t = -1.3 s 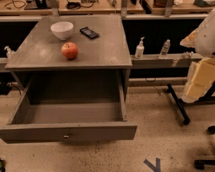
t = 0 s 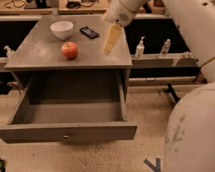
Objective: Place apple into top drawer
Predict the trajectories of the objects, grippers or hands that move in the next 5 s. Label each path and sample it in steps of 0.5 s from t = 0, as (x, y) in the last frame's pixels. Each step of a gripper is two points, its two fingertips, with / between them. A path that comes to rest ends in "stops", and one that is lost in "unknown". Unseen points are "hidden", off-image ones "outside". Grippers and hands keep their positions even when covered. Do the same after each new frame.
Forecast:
red apple: (70, 51) (70, 51) (70, 51) (70, 51) (70, 51) (69, 51) (73, 49) (78, 45) (77, 44) (75, 53) (71, 72)
robot gripper with yellow fingers: (105, 53)/(102, 19) (84, 48)/(90, 16) (68, 47)/(82, 19) (64, 53)/(75, 28) (62, 57)/(72, 35) (64, 56)/(69, 42) (69, 54)/(72, 42) (75, 51)/(77, 38) (74, 51)/(76, 37) (71, 60)/(74, 46) (67, 79)/(70, 64)

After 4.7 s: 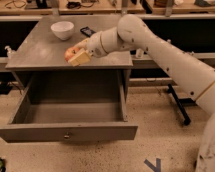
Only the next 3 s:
red apple: (74, 56) (71, 79) (72, 100) (75, 108) (77, 110) stops
robot gripper with yellow fingers: (71, 63)/(73, 49) (67, 86)/(70, 71) (69, 107)/(71, 93) (73, 115)/(74, 101) (74, 118)/(77, 101) (74, 120)/(80, 96) (75, 122)/(83, 92)

